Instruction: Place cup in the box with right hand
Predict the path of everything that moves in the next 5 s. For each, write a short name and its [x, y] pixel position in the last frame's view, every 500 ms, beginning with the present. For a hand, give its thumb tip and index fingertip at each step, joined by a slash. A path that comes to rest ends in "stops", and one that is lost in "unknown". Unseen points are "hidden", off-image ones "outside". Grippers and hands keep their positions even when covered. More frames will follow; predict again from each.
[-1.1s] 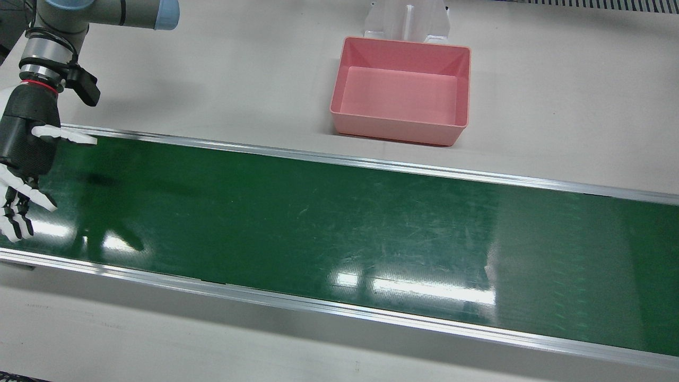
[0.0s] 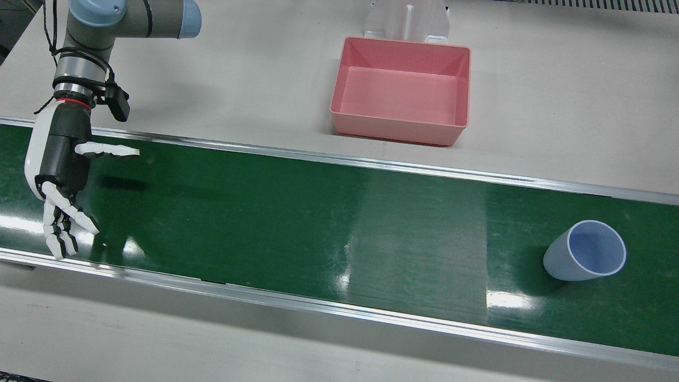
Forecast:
light blue cup: [585, 251] [517, 242] [450, 232] [382, 222] [313, 213] [250, 205] [194, 198] [138, 190] [144, 155] [175, 108] [225, 78]
five-fingered robot hand: [138, 152]/[97, 231] [149, 148]/[111, 230] [160, 143]/[124, 229] [164, 148]/[128, 230] [168, 152]/[132, 232] [171, 154]/[136, 232] [172, 155]/[138, 230] [167, 164]/[132, 228] [185, 136]/[157, 190] [212, 92]/[193, 139] [253, 61]/[248, 104]

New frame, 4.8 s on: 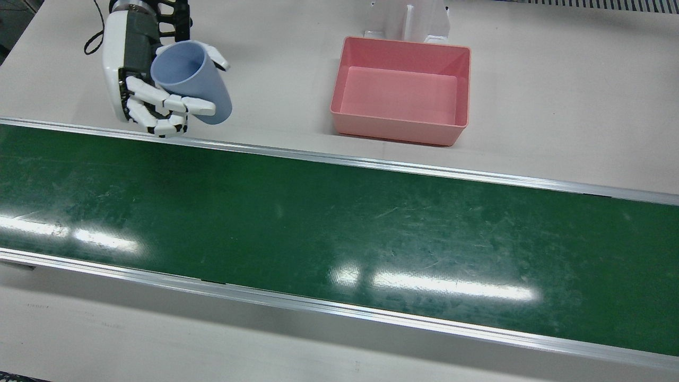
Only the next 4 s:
light blue cup: [192, 82] [269, 72] [347, 62] [372, 73] [377, 91] [389, 89] [400, 84] [398, 77] [397, 73]
five-fingered robot hand: [227, 67]/[214, 109] [288, 53]/[293, 96] [349, 39]/[371, 83] [376, 28]/[396, 80] [389, 19]/[401, 82] [328, 14]/[331, 80] [264, 11]/[260, 79] outside outside

